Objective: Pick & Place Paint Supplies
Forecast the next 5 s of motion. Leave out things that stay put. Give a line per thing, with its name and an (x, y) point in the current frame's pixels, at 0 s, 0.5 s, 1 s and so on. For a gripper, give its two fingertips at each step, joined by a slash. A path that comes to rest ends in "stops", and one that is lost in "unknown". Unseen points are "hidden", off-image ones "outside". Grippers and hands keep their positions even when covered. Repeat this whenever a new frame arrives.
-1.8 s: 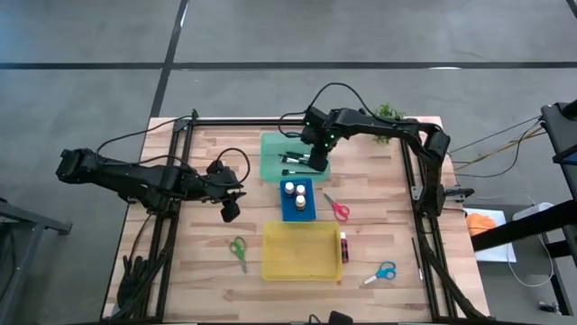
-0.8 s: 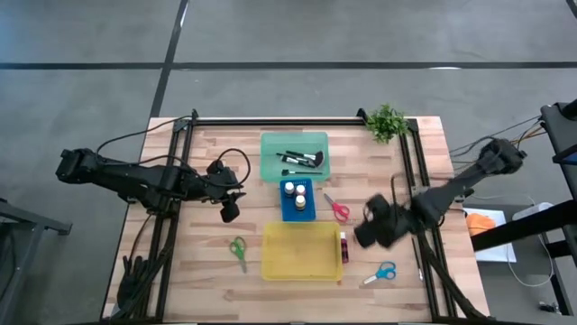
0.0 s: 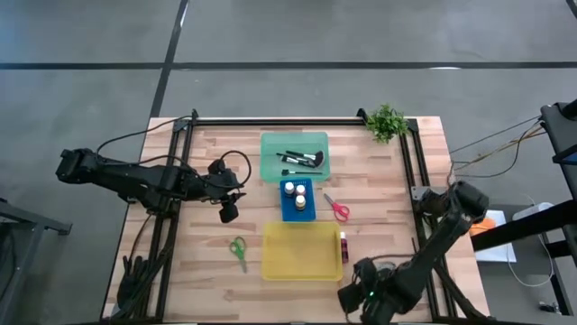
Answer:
black paintbrush with orange bristles: (341, 261) (341, 261) (341, 261) (341, 263) (344, 269) stops
robot's right gripper: (347, 291)/(356, 286) (333, 292)/(342, 288) (335, 292)/(344, 287) (337, 286)/(342, 283) (344, 292)/(344, 292) (361, 296)/(361, 296) (377, 268)/(377, 268) (375, 257)/(375, 257) (354, 301)/(355, 300) (343, 302)/(347, 300) (350, 298)/(353, 297)

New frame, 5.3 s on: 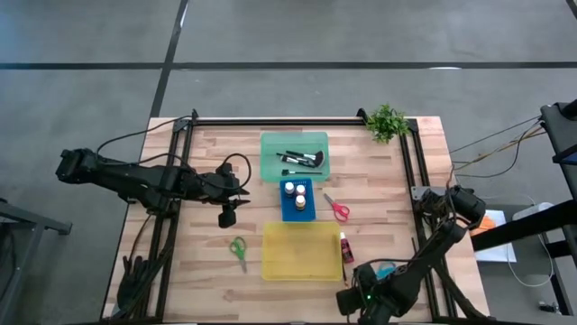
black paintbrush with orange bristles: (344, 274) (344, 274) (345, 274) (352, 267) (351, 213) (318, 151) (301, 147) (297, 148) (296, 153) (296, 159) (296, 162)
robot's left gripper: (249, 194)/(250, 202) (249, 194)/(250, 202) (249, 194)/(250, 202) (249, 194)/(250, 202) (250, 194)/(251, 201) (252, 189)/(253, 197) (251, 180)/(254, 187) stops
robot's right gripper: (350, 297)/(353, 296) (348, 297)/(351, 296) (347, 294)/(347, 294) (359, 299)/(359, 299) (358, 240)/(358, 240) (333, 176)/(333, 176) (321, 163)/(321, 163) (318, 159)/(318, 159) (325, 165)/(330, 158) (354, 210)/(362, 206) (393, 229)/(398, 220)

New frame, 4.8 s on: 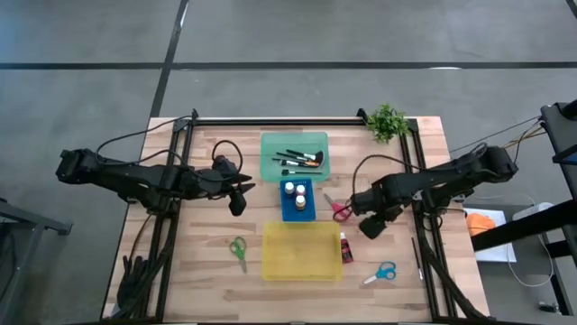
robot's right gripper: (379, 228)/(386, 221) (409, 235)/(409, 225) (418, 248)/(416, 237) (420, 248)/(418, 238) (410, 252)/(409, 242) (393, 251)/(393, 241) (404, 258)/(411, 252) (408, 270)/(414, 262) (406, 286)/(411, 278) (398, 291)/(404, 284) (400, 300)/(408, 294)

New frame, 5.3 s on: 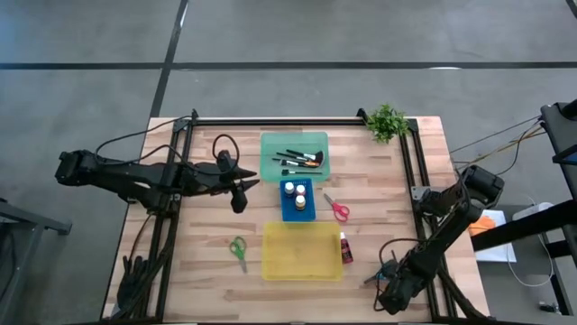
thin black paintbrush: (403, 268) (403, 268) (403, 268) (403, 268) (399, 267) (393, 266) (383, 256) (359, 216) (326, 171) (303, 152) (299, 152)
robot's right gripper: (402, 304)/(410, 297) (403, 302)/(409, 294) (402, 298)/(409, 290) (401, 296)/(407, 288) (401, 292)/(405, 287) (403, 289)/(403, 289) (394, 276)/(394, 276) (367, 238)/(367, 238) (337, 180)/(337, 180) (316, 165)/(316, 165) (310, 161)/(311, 161)

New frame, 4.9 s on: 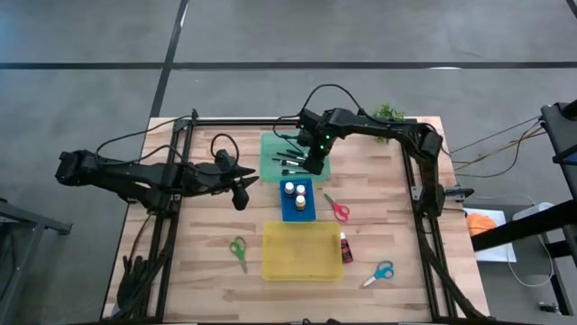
red paint bottle with white cap: (346, 247) (346, 247) (346, 247) (346, 247) (346, 247) (346, 247) (350, 245) (359, 239) (365, 236) (359, 238) (356, 238)
robot's left gripper: (256, 171)/(259, 178) (252, 184)/(255, 190) (237, 212)/(237, 220) (237, 209)/(238, 216) (239, 208)/(239, 215) (239, 208)/(239, 215) (240, 208)/(240, 215) (242, 209)/(242, 216) stops
robot's right gripper: (311, 162)/(312, 161) (309, 159)/(312, 152) (336, 186)/(340, 179) (359, 227)/(364, 221) (347, 236)/(354, 231) (345, 242)/(352, 238) (346, 248)/(353, 243) (355, 239)/(363, 234) (362, 225)/(369, 222) (357, 228)/(364, 224) (349, 231)/(356, 227)

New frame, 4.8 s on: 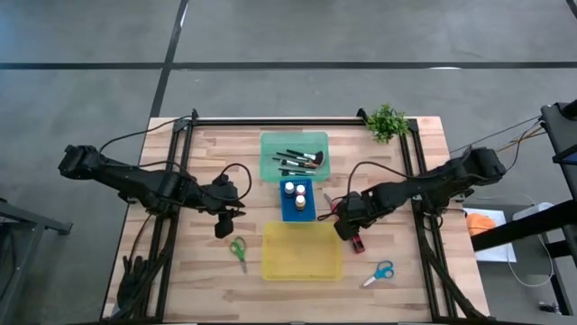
red paint bottle with white cap: (355, 239) (358, 235) (352, 226) (335, 205) (314, 189) (301, 186) (296, 188) (291, 190) (287, 199) (283, 208) (279, 215)
robot's left gripper: (245, 207)/(245, 214) (245, 207)/(246, 214) (245, 207)/(246, 214) (264, 184)/(266, 192) (287, 185)/(286, 197) (297, 186)/(296, 198) (298, 186)/(297, 198) (297, 191)/(296, 198) (281, 220)/(276, 226) (288, 218)/(283, 223) (287, 219)/(282, 224)
robot's right gripper: (349, 230)/(356, 226) (349, 229)/(356, 225) (348, 218)/(353, 216) (326, 190)/(328, 188) (309, 175)/(311, 171) (294, 183)/(295, 177) (281, 182)/(282, 176) (282, 180)/(283, 175) (298, 205)/(295, 188) (291, 203)/(288, 193) (285, 209)/(282, 200)

